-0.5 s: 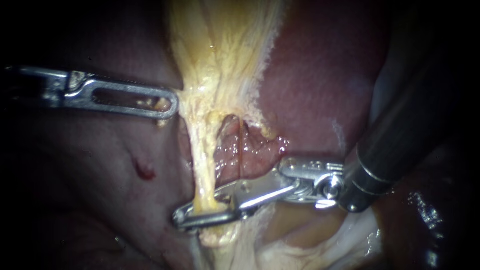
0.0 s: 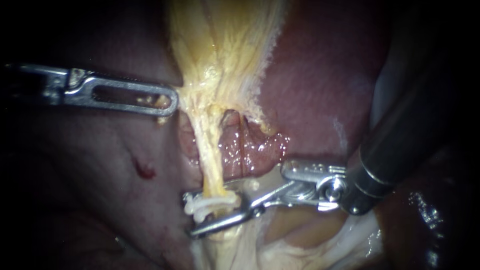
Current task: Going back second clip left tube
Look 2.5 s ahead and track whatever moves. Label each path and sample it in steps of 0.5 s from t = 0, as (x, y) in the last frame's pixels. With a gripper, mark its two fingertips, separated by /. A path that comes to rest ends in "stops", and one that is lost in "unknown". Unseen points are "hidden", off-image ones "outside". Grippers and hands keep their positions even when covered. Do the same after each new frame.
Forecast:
white surgical clip: (211, 202) (209, 190) (208, 184) (208, 184) (213, 187) (220, 187)
white surgical clip: (212, 212) (211, 201) (211, 196) (211, 196) (215, 199) (221, 200)
left gripper: (178, 100)/(175, 104) (177, 99)/(175, 104) (177, 99)/(175, 103) (177, 98)/(175, 103) (192, 107)/(189, 112) (224, 119)/(221, 122)
right gripper: (186, 197)/(191, 234) (190, 177)/(193, 218) (222, 157)/(226, 201) (275, 137)/(278, 184) (278, 136)/(282, 184) (285, 133)/(288, 182)

